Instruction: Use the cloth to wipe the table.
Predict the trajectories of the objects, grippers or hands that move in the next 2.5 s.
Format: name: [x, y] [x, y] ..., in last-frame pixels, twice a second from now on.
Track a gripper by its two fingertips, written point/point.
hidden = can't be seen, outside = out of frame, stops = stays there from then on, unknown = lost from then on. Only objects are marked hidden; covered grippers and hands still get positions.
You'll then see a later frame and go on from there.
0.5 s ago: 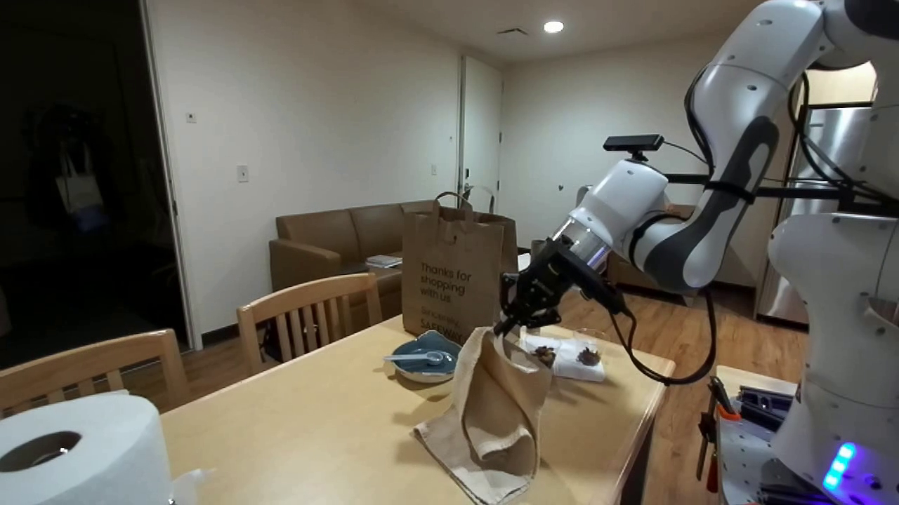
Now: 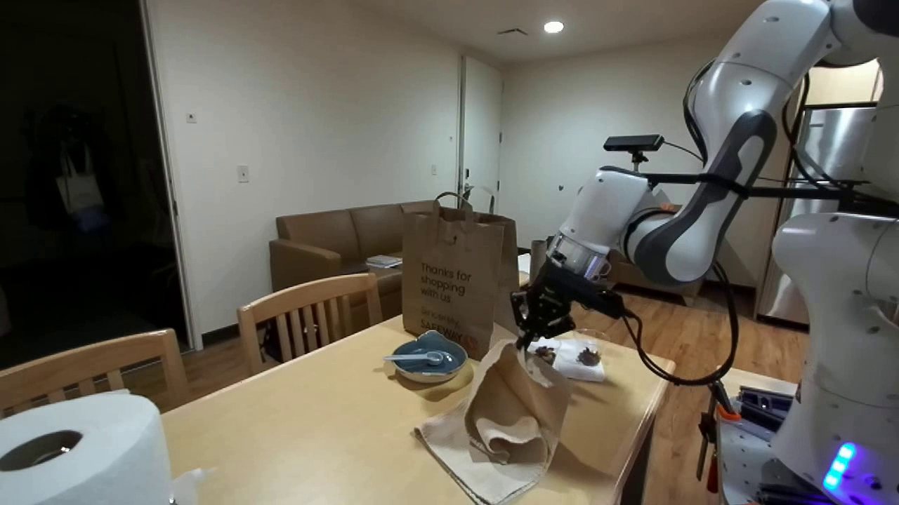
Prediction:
beige cloth: [503, 424] [507, 425] [521, 405] [535, 396] stops
gripper: [521, 348]/[519, 347] [527, 356]/[526, 355] [531, 345]/[529, 344] [562, 329]/[560, 328] [595, 344]/[575, 338] [595, 342]/[556, 329]

